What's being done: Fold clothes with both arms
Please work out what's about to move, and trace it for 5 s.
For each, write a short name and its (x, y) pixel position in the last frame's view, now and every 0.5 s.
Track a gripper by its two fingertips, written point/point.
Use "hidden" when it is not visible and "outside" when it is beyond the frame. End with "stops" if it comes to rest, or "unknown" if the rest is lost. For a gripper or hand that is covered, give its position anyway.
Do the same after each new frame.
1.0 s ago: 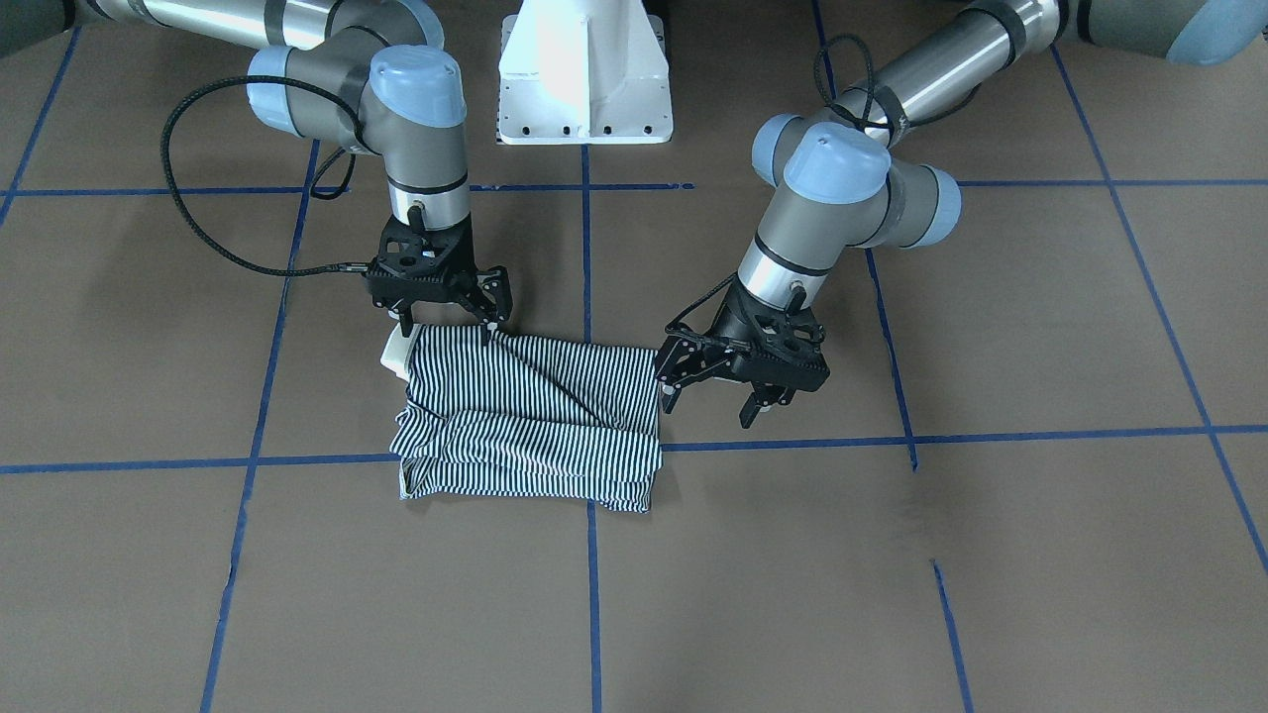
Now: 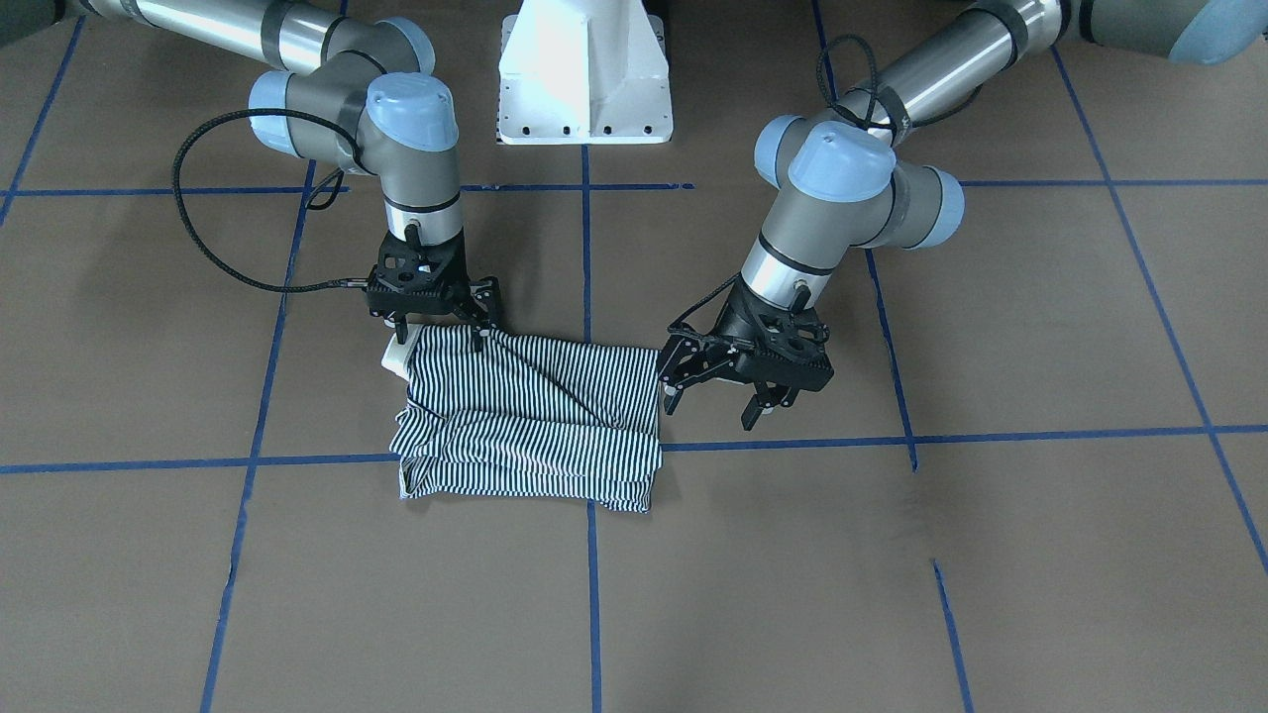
robot's left gripper: (736, 426)/(663, 409) (740, 424)/(668, 407) (741, 423)/(668, 406) (756, 410)/(682, 392) (901, 334)/(814, 313) (1178, 318)/(1073, 292) outside/(1215, 271) outside outside outside outside
robot's right gripper: (478, 349)/(409, 343) (486, 357)/(419, 353) (480, 343)/(409, 338) (428, 328)/(348, 325) (197, 364)/(96, 376) outside outside stops

